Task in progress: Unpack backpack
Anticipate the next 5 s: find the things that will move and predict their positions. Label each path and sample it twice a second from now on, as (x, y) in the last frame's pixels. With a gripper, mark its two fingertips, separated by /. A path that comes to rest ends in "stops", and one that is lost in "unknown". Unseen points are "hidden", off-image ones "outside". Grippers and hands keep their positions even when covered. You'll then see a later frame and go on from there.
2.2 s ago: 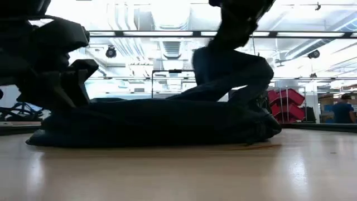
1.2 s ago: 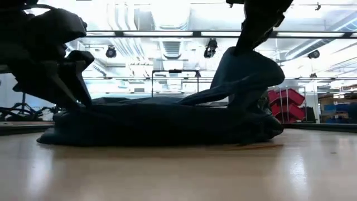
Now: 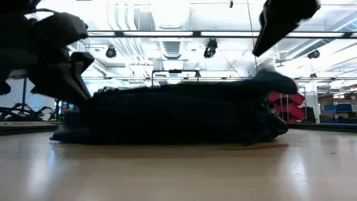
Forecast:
dark blue backpack: (177, 112) (174, 108) (172, 106) (172, 106) (172, 106) (173, 107) (181, 108) (191, 109) (185, 105) (183, 103) (177, 103)
left gripper: (89, 105)/(93, 102) (93, 91)/(96, 87) (90, 80)/(93, 75) (90, 77)/(93, 72) (91, 77)/(95, 71) (92, 76)/(96, 70) (85, 90)/(88, 85) (75, 108)/(79, 104) (93, 79)/(99, 76) (108, 73)/(115, 68) (104, 79)/(110, 73)
right gripper: (253, 53)/(258, 56) (172, 26)/(164, 18) (115, 64)/(111, 57) (100, 74)/(98, 68) (96, 76)/(94, 71) (92, 79)/(90, 74) (134, 76)/(132, 72) (189, 73)/(185, 70) (157, 59)/(153, 56) (142, 53)/(139, 49) (158, 56)/(154, 52)

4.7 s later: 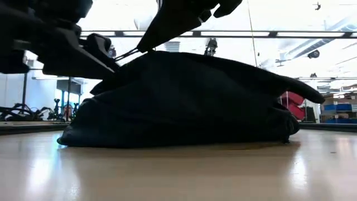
dark blue backpack: (182, 102) (174, 103) (166, 104) (158, 99) (155, 97) (159, 93) (162, 91) (162, 92) (161, 87) (153, 80) (143, 76)
left gripper: (113, 77)/(121, 70) (98, 80)/(103, 74) (82, 83)/(85, 79) (81, 56)/(83, 52) (95, 36)/(99, 33) (121, 31)/(125, 27) (163, 38)/(162, 30) (213, 50)/(206, 38) (178, 47)/(172, 37) (112, 36)/(112, 30) (99, 32)/(100, 26)
right gripper: (141, 52)/(137, 48) (169, 58)/(165, 54) (196, 64)/(192, 60) (201, 68)/(197, 65) (198, 56)/(194, 53) (205, 33)/(201, 29) (213, 28)/(210, 23) (217, 34)/(214, 29) (252, 41)/(232, 34) (255, 31)/(230, 21) (197, 16)/(191, 5)

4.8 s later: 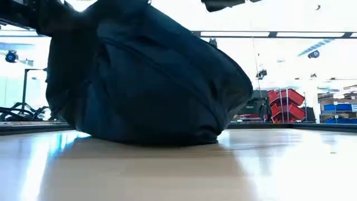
dark blue backpack: (143, 76) (143, 77) (143, 77) (143, 78) (142, 78) (133, 82) (131, 82) (127, 81) (114, 86) (114, 83) (113, 83)
left gripper: (98, 32)/(99, 26) (102, 31)/(103, 26) (102, 32)/(103, 26) (102, 32)/(103, 27) (99, 34)/(100, 28) (112, 6)/(110, 5) (131, 5)/(127, 1) (127, 17)/(125, 9) (91, 33)/(92, 27) (95, 25)/(97, 19) (94, 23)/(95, 17)
right gripper: (210, 10)/(203, 0) (177, 26)/(172, 12) (162, 17)/(159, 8) (153, 3)/(151, 1) (152, 0)/(150, 0) (146, 6)/(144, 1) (147, 4)/(144, 0) (160, 2)/(158, 0) (176, 11)/(174, 3) (129, 21)/(128, 9) (109, 22)/(108, 10)

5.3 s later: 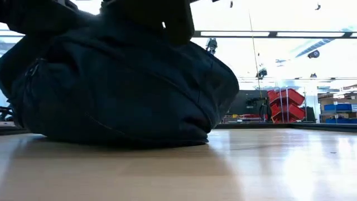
left gripper: (93, 23)/(94, 18) (96, 29)/(97, 24) (95, 28)/(96, 23) (94, 27)/(95, 22) (94, 27)/(95, 22) (90, 31)/(91, 25) (87, 35)/(89, 30) stops
right gripper: (105, 14)/(103, 7) (100, 20)/(99, 14) (100, 21)/(100, 13) (100, 20)/(99, 12) (96, 16)/(95, 9) (104, 7)/(102, 4) (117, 5)/(116, 2) (118, 23)/(114, 13) (104, 35)/(104, 13) (100, 36)/(102, 20) (98, 29)/(99, 18)

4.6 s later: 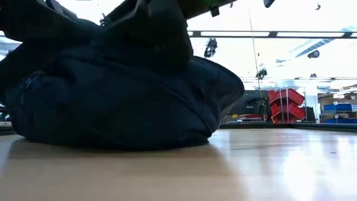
dark blue backpack: (110, 88) (110, 87) (110, 87) (109, 87) (102, 86) (89, 87) (78, 86) (73, 82) (75, 86) (73, 87) (65, 86)
left gripper: (90, 35)/(92, 30) (88, 33)/(90, 28) (88, 33)/(89, 28) (85, 32)/(87, 26) (70, 22)/(71, 17) (47, 17)/(49, 12) (38, 10)/(42, 6) (55, 6)/(61, 3) (93, 25)/(104, 20) (95, 39)/(109, 28) (42, 22)/(50, 16)
right gripper: (99, 36)/(103, 22) (97, 27)/(98, 18) (92, 21)/(90, 16) (105, 27)/(103, 22) (141, 37)/(138, 33) (167, 49)/(164, 45) (170, 45)/(167, 41) (147, 24)/(144, 19) (152, 36)/(149, 31) (154, 41)/(151, 36) (152, 40)/(149, 32)

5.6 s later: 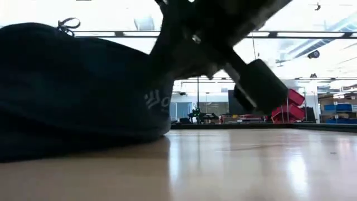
dark blue backpack: (56, 92) (51, 86) (47, 89) (47, 91) (47, 92) (46, 93) (46, 94) (47, 96) (45, 95) stops
left gripper: outside outside outside outside outside outside (35, 36)/(41, 32) (44, 50)/(49, 45) (35, 43)/(40, 37) (27, 39)/(32, 33) (26, 36)/(32, 31)
right gripper: (146, 75)/(145, 63) (101, 26)/(96, 15) (93, 33)/(80, 19) (87, 54)/(63, 36) (73, 48)/(57, 32) (59, 42)/(51, 28) (52, 39)/(47, 27) (64, 50)/(61, 40) (105, 63)/(102, 50) (82, 52)/(77, 34) (64, 44)/(51, 18)

